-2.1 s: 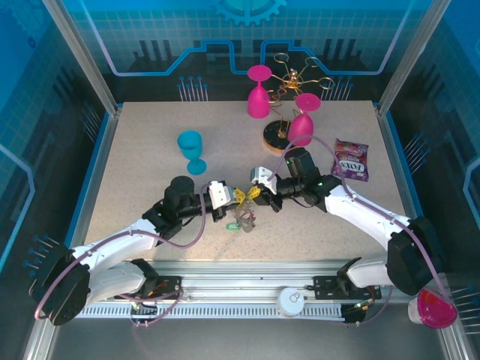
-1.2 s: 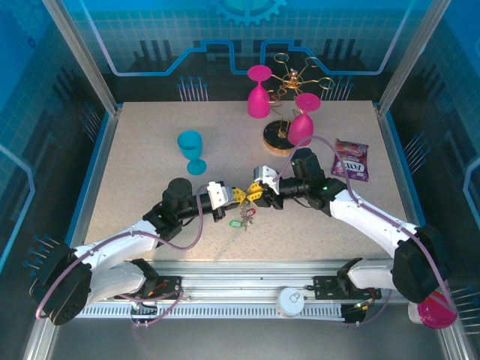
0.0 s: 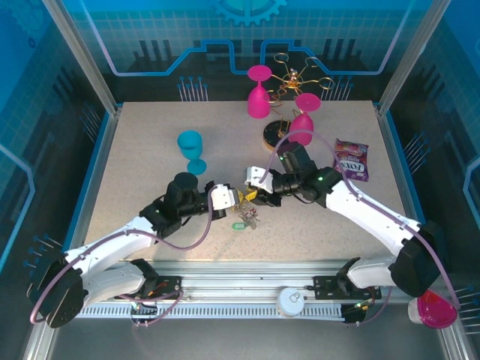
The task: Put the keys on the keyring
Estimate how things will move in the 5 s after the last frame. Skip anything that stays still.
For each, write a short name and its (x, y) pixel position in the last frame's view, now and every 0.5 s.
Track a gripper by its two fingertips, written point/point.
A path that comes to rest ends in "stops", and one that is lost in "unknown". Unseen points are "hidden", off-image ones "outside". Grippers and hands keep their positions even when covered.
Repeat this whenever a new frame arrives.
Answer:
robot's right gripper: (247, 198)/(248, 192) (248, 201)/(248, 195) (246, 199)/(246, 199) (247, 198)/(248, 189) (246, 194)/(246, 193) (246, 198)/(246, 197) (244, 199)/(244, 198) (253, 208)/(255, 199) (243, 206)/(245, 196) (239, 204)/(241, 198) (244, 198)/(244, 198)

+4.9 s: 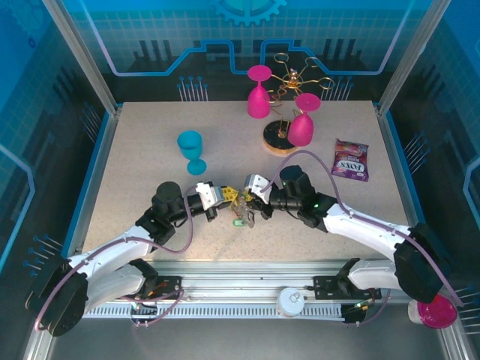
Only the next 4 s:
metal keyring with tagged keys: (242, 210) (240, 210) (237, 209) (239, 208) (235, 205) (216, 214) (226, 214) (236, 214) (241, 214)
robot's left gripper: (237, 193)/(237, 193) (236, 196)/(236, 196) (237, 195)/(237, 195) (230, 183)/(237, 200) (173, 158)/(202, 171) (152, 154)/(184, 155) (152, 160)/(182, 160) (144, 167)/(174, 165) (149, 173)/(175, 172)
robot's right gripper: (242, 198)/(242, 198) (248, 196)/(248, 196) (245, 193)/(245, 192) (250, 186)/(250, 186) (228, 185)/(228, 185) (230, 191)/(230, 190) (272, 198)/(273, 196) (302, 187)/(306, 178) (310, 181)/(322, 177)

